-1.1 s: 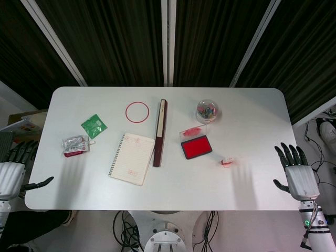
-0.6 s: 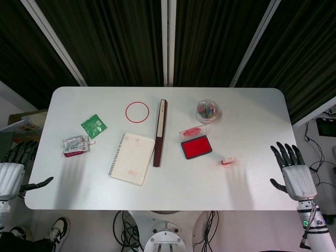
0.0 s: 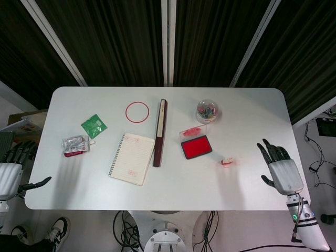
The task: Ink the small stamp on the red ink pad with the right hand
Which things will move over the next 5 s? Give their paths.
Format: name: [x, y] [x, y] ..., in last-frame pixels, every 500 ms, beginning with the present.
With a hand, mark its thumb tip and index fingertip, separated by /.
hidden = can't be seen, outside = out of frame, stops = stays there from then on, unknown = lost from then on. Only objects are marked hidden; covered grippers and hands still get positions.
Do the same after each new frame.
small white and red stamp: [227, 161] [227, 161] [227, 161] [227, 161] [227, 161] [227, 161] [227, 161] [224, 157] [215, 150] [203, 148] [202, 147]
right robot hand: [261, 176]/[257, 143] [245, 173]/[235, 143] [234, 168]/[224, 142] [229, 165]/[224, 152] [227, 164]/[224, 154] [227, 162]/[225, 156] [227, 162]/[225, 156] [223, 159]/[221, 153] [215, 152]/[212, 146] [202, 151]/[200, 144] [201, 150]/[198, 144]

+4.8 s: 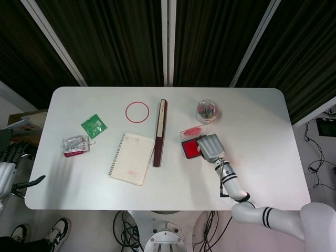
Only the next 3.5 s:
small white and red stamp: [202, 148] [202, 147] [219, 154] [229, 159] stops
right robot hand: [201, 150]/[198, 144] [201, 150]/[198, 143] [218, 157]/[216, 151] [228, 161]/[226, 156] [228, 162]/[226, 157] [227, 163]/[225, 157] [228, 165]/[219, 147] [249, 170]/[241, 140]

